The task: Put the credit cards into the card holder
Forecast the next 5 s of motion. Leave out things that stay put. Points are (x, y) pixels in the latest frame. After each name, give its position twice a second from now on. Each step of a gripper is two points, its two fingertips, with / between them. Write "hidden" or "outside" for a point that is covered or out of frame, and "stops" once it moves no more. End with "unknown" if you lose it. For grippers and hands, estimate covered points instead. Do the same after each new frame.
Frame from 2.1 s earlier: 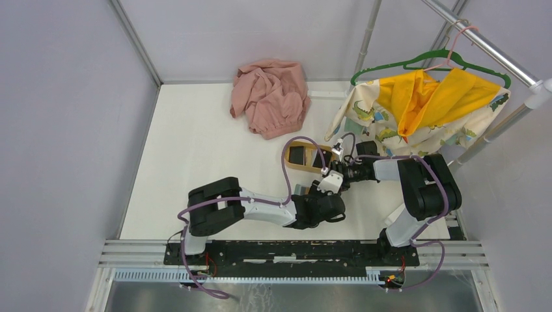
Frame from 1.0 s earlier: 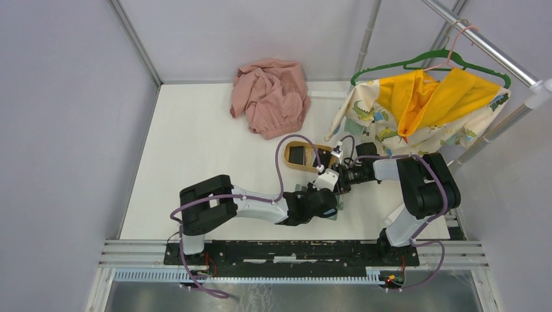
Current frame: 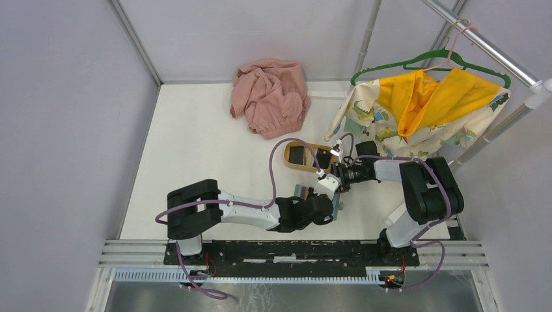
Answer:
robot's left gripper: (326, 205)/(327, 206) (314, 202)/(314, 203) (287, 190)/(294, 193) (293, 195)/(300, 198) (294, 198)/(300, 200) (294, 198)/(301, 201) (291, 195)/(296, 197) (286, 198)/(289, 198) (291, 198)/(293, 198) (291, 198)/(294, 199) (282, 198)/(293, 201)
robot's right gripper: (319, 193)/(321, 193) (323, 193)/(323, 193) (323, 195)/(323, 194) (319, 197)/(320, 197) (315, 197)/(316, 196) (314, 196)/(315, 195) (319, 192)/(320, 190) (318, 194)/(318, 194) (314, 197)/(314, 197) (313, 202)/(313, 202) (318, 202)/(318, 201)

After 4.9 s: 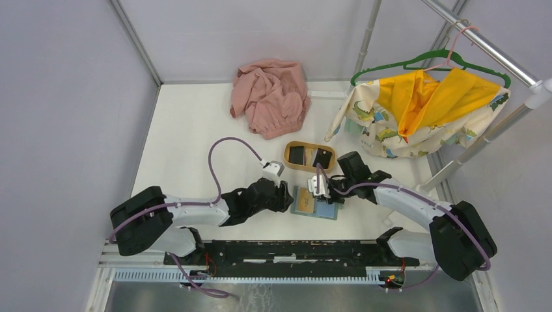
robot's left gripper: (283, 196)/(292, 199) (281, 201)/(294, 204) (282, 199)/(295, 199) (294, 200)/(302, 200) (297, 202)/(302, 202) (303, 202)/(306, 202) (293, 194)/(295, 194) (291, 191)/(294, 192) (299, 194)/(304, 196) (309, 195)/(314, 197) (308, 195)/(311, 196)
robot's right gripper: (317, 200)/(317, 199) (317, 201)/(316, 200) (317, 200)/(317, 199) (317, 200)/(317, 200) (315, 204)/(315, 203) (316, 207)/(316, 206) (318, 200)/(317, 196) (323, 194)/(323, 187) (326, 200)/(327, 192) (329, 205)/(330, 187) (330, 211)/(327, 191)

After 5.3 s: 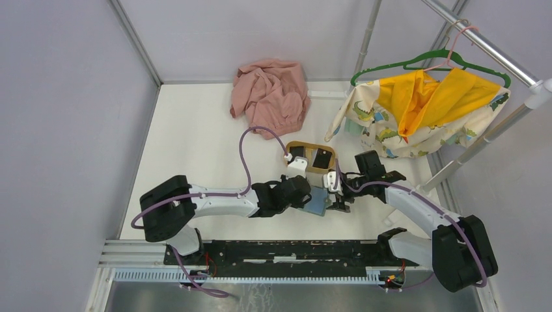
green card holder with blue lining: (314, 200) (313, 199) (314, 198) (315, 196) (315, 195) (315, 195) (314, 194) (315, 192) (316, 191) stops
robot's left gripper: (300, 193)/(302, 194) (298, 193)/(300, 193) (300, 194)/(304, 195) (312, 198)/(322, 201) (317, 194)/(326, 197) (312, 191)/(315, 192) (308, 184)/(309, 185) (308, 184)/(308, 184) (308, 184)/(308, 184) (308, 186)/(308, 186) (310, 191)/(310, 191)
robot's right gripper: (326, 207)/(323, 187) (323, 200)/(322, 193) (322, 195)/(322, 194) (323, 191)/(323, 190) (325, 186)/(325, 185) (324, 183)/(324, 183) (311, 186)/(311, 184) (321, 184)/(320, 165) (317, 213)/(316, 212) (330, 193)/(329, 189) (324, 186)/(324, 177)

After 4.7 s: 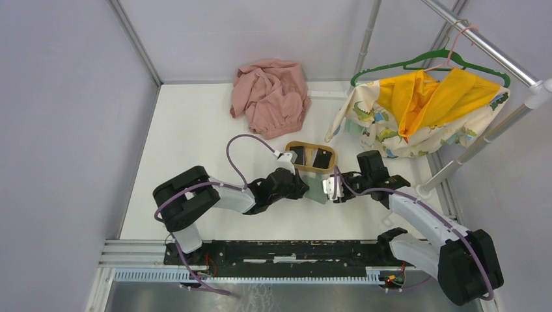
robot's right gripper: (328, 192)/(326, 183) (326, 184)/(328, 177) (323, 185)/(324, 174) (320, 183)/(320, 178) (320, 182)/(320, 178) (320, 181)/(320, 178) (321, 178)/(321, 178) (322, 189)/(322, 189) stops

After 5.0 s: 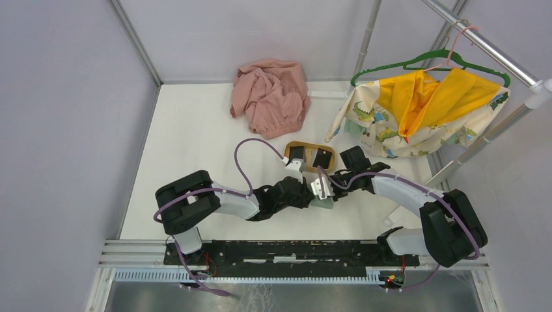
robot's right gripper: (320, 193)/(320, 193) (320, 194)/(320, 194) (321, 195)/(321, 195) (321, 196)/(321, 196) (321, 196)/(321, 196) (321, 196)/(321, 196) (322, 196)/(322, 196) (323, 196)/(322, 195) (323, 195)/(323, 195) (324, 194)/(324, 194) (332, 199)/(330, 192)

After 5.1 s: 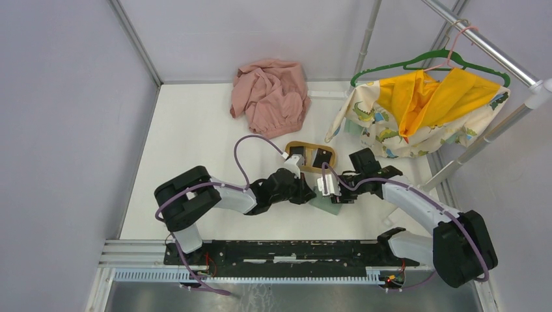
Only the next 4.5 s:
robot's left gripper: (315, 195)/(315, 195) (321, 197)/(321, 197) (322, 196)/(322, 196) (323, 195)/(323, 195) (324, 194)/(324, 194) (324, 194)/(324, 194) (324, 194)/(324, 194) (315, 196)/(320, 198) (309, 208)/(317, 224) (317, 202)/(325, 216)

